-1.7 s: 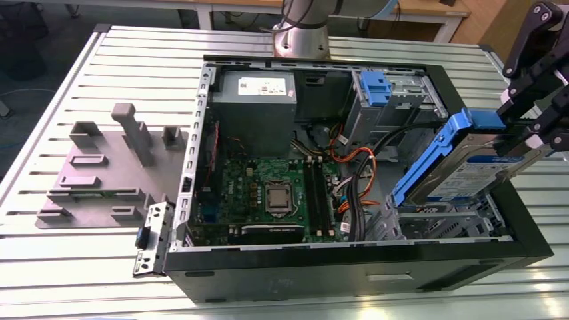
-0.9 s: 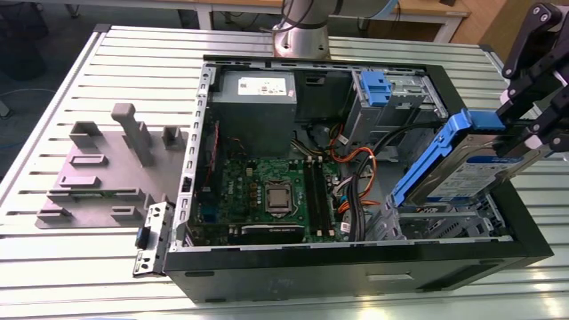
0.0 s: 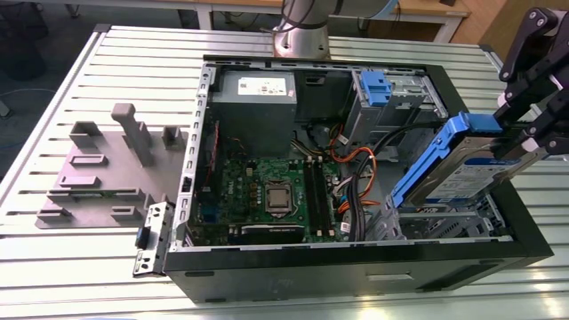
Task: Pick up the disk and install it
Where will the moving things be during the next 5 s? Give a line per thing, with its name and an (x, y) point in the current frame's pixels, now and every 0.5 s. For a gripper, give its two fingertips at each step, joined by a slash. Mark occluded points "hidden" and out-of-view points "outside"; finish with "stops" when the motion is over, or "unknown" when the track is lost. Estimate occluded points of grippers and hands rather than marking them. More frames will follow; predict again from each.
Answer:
hard disk in blue caddy: (468, 163) (467, 164) (466, 165) (465, 165) (464, 167) (462, 169) (461, 170) (458, 173) (454, 176) (451, 180) (448, 183)
black robot gripper: (496, 154)/(486, 134) (495, 155)/(485, 135) (494, 156)/(484, 136) (493, 157)/(483, 137) (491, 158)/(482, 138) (490, 160)/(480, 140) (488, 161)/(479, 142) (485, 164)/(476, 145) (480, 169)/(471, 149) (476, 173)/(467, 154) (473, 176)/(464, 158)

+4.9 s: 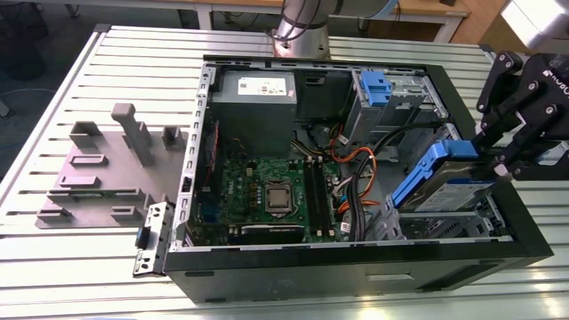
hard disk in blue caddy: (448, 183) (447, 184) (447, 184) (445, 186) (443, 188) (443, 189) (442, 189) (441, 190) (440, 191) (436, 195) (432, 198)
black robot gripper: (473, 176)/(464, 157) (472, 177)/(463, 158) (472, 177)/(463, 158) (470, 179)/(461, 160) (468, 181)/(459, 163) (467, 182)/(458, 164) (466, 183)/(457, 165) (465, 184)/(456, 165) (464, 185)/(455, 166) (460, 189)/(451, 171) (455, 193)/(446, 175)

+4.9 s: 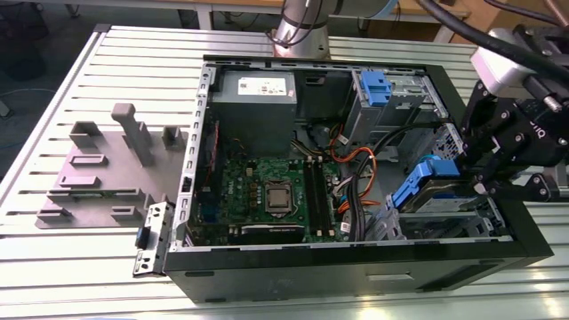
hard disk in blue caddy: (433, 197) (430, 201) (427, 204) (424, 206) (413, 218) (407, 224) stops
black robot gripper: (456, 192)/(447, 174) (452, 196)/(443, 178) (449, 199)/(440, 181) (445, 202)/(437, 184) (447, 204)/(437, 178) stops

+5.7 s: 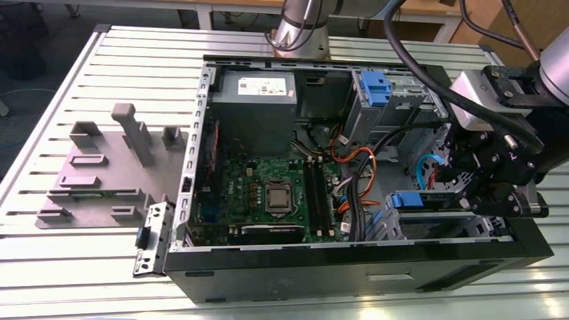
black robot gripper: (445, 207)/(435, 179) (447, 205)/(437, 176) (448, 204)/(437, 175) (449, 203)/(438, 174) (449, 203)/(438, 173) (450, 203)/(438, 173) (450, 202)/(438, 172) (451, 200)/(438, 171) (450, 198)/(438, 169) stops

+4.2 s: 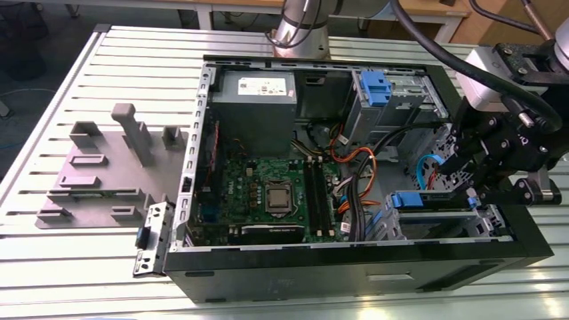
black robot gripper: (450, 197)/(438, 169) (449, 195)/(437, 168) (448, 193)/(436, 167) (447, 190)/(435, 163) (445, 185)/(434, 158) (442, 178)/(432, 152) stops

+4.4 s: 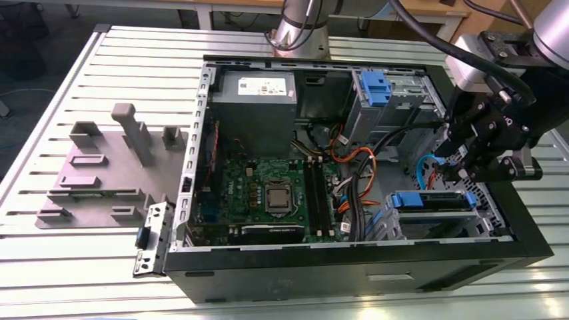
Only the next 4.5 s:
black robot gripper: (442, 178)/(433, 154) (442, 178)/(433, 154) (443, 178)/(434, 155) (443, 178)/(434, 155) (444, 179)/(435, 156) (443, 177)/(435, 158) (441, 176)/(435, 160) (440, 173)/(436, 164) stops

